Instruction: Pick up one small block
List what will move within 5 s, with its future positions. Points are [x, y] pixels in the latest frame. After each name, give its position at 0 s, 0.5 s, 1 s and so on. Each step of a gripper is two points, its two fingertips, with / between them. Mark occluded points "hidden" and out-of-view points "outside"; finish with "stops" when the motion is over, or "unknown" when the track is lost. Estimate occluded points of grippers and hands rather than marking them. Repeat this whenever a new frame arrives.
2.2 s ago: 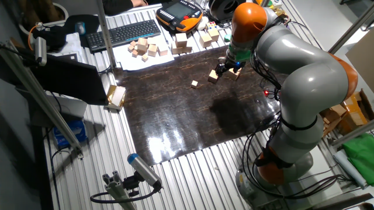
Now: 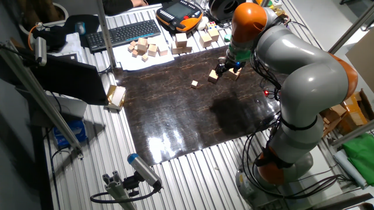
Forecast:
gripper: [219, 76]/[234, 75] [218, 76]/[234, 74] [217, 72]/[231, 69] [218, 68]/[229, 65] [223, 72]/[231, 67] [222, 74]/[228, 69] [220, 74]/[229, 71] [216, 72]/[229, 72] [213, 70]/[227, 72] [209, 69]/[224, 72] [207, 71]/[222, 75]

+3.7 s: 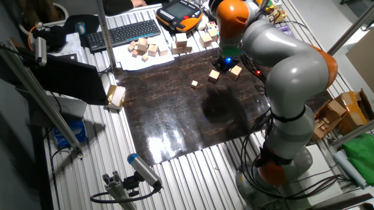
wooden block: [214, 76] [214, 76] [214, 76] [214, 76] [214, 76] [214, 76] [214, 76] [214, 75] [213, 74] [217, 73] [220, 71]
gripper: [216, 72]/[230, 73] [211, 68]/[226, 71] [208, 69]/[223, 73] [207, 72]/[221, 76] [207, 74]/[221, 77] [208, 74]/[221, 78] [210, 75]/[220, 78] [209, 74]/[219, 77] [209, 72]/[218, 75] [212, 71]/[221, 74] [216, 70]/[225, 72]

